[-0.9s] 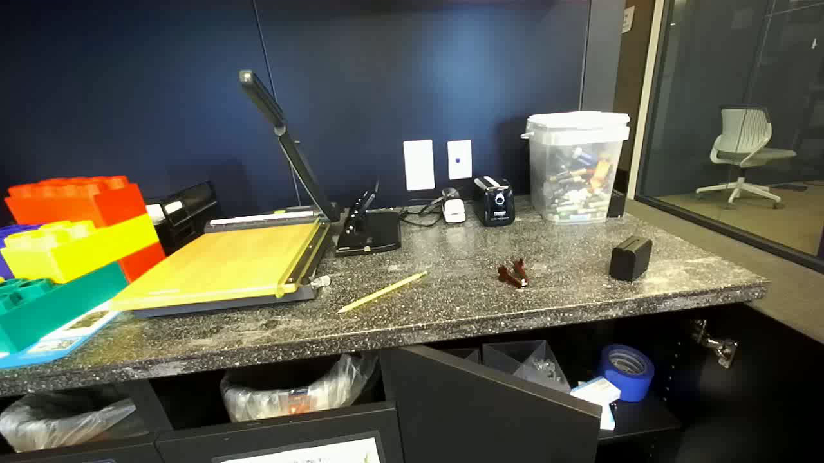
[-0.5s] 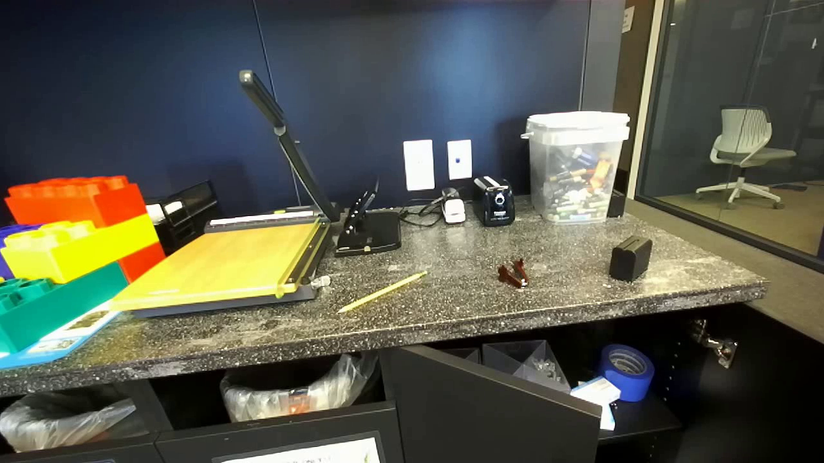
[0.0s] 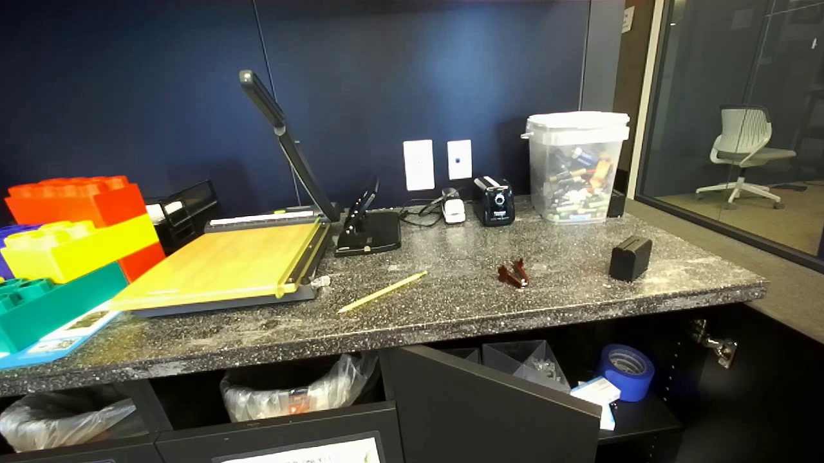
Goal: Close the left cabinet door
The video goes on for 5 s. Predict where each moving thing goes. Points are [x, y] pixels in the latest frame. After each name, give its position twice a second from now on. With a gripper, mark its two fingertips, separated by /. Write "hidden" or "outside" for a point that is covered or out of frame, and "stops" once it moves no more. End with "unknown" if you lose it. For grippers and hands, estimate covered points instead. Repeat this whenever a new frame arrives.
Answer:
black cabinet door: [494, 419] [494, 419] [494, 419] [494, 419] [494, 419] [494, 419] [494, 419] [494, 419] [494, 415] [491, 409] [488, 403]
gripper: outside outside outside outside outside [736, 347]/[605, 371] [601, 422]/[510, 424] [551, 452]/[478, 449] [541, 450]/[477, 446] [541, 417]/[484, 420] [558, 386]/[505, 394]

